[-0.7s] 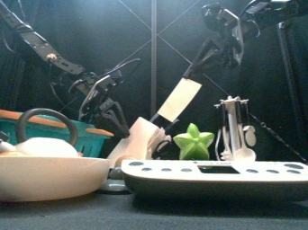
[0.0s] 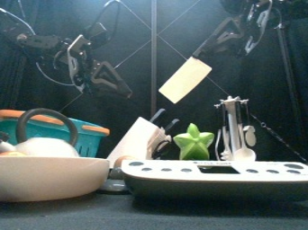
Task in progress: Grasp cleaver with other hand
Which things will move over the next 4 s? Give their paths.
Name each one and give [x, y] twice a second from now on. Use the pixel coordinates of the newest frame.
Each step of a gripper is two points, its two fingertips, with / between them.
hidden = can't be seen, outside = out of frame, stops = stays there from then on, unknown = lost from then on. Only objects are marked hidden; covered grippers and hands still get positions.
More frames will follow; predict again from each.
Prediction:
toy cleaver with dark handle: [190, 75] [190, 62] [190, 57] [190, 58] [189, 62] [185, 67] [179, 73] [177, 79] [180, 80]
left gripper: [131, 93]/[128, 97] [139, 70]/[139, 82] [154, 62]/[153, 79] [167, 65]/[162, 75] [169, 69]/[164, 74] [164, 71]/[161, 74] [158, 68]/[155, 71] [158, 71]/[155, 74] [159, 78]/[156, 81]
right gripper: [199, 52]/[202, 54] [203, 38]/[206, 42] [204, 33]/[207, 38] [203, 35]/[206, 39] [202, 39]/[205, 43] [204, 49]/[207, 53] [208, 68]/[211, 71] [207, 78]/[210, 82] [207, 73]/[211, 76]

